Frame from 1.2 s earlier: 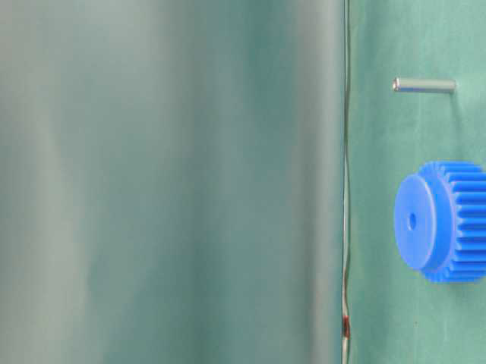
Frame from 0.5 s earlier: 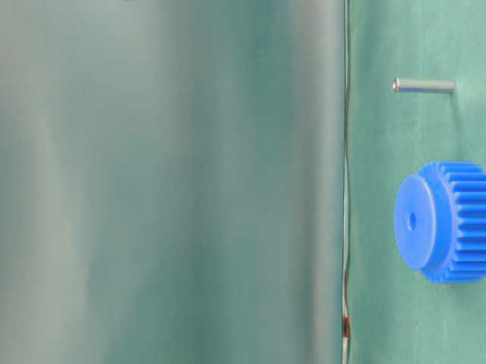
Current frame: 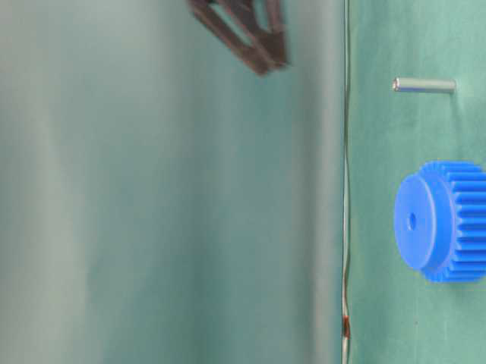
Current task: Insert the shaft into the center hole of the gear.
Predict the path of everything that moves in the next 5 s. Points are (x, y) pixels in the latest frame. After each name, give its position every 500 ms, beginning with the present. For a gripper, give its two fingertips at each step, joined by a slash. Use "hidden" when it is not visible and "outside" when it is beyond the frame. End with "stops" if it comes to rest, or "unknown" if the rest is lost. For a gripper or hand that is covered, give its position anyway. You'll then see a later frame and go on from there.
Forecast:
silver metal shaft: (424, 86) (424, 86) (424, 86) (378, 86) (331, 86) (322, 124) (324, 174) (337, 212) (377, 218) (389, 219) (376, 220)
black robot gripper: (283, 67)/(264, 72) (393, 90)/(365, 88) (412, 87)/(388, 87) (362, 85)/(347, 86) (312, 84)/(305, 84) (300, 122)/(295, 123) (302, 172)/(297, 174) (315, 211)/(309, 213) (356, 220)/(350, 221) (367, 220)/(361, 221) (356, 222)/(350, 223)

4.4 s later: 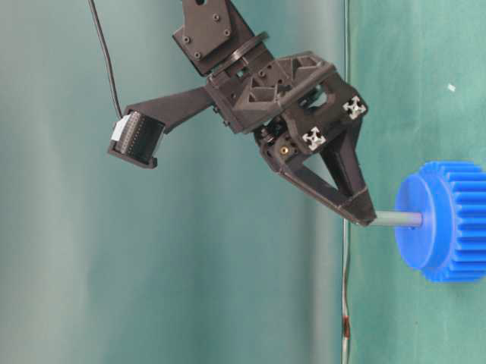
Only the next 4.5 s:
silver metal shaft: (391, 218) (379, 220) (367, 221) (368, 221) (376, 221) (384, 221) (392, 221) (400, 221) (420, 219) (429, 218)
black robot gripper: (370, 220)/(364, 221) (358, 222)/(352, 222) (346, 224)/(341, 224) (347, 225)/(342, 225) (356, 226)/(350, 226) (364, 226)/(358, 226) (372, 226)/(366, 225) (380, 225)/(374, 224) (400, 222)/(394, 221) (410, 221)/(402, 219)

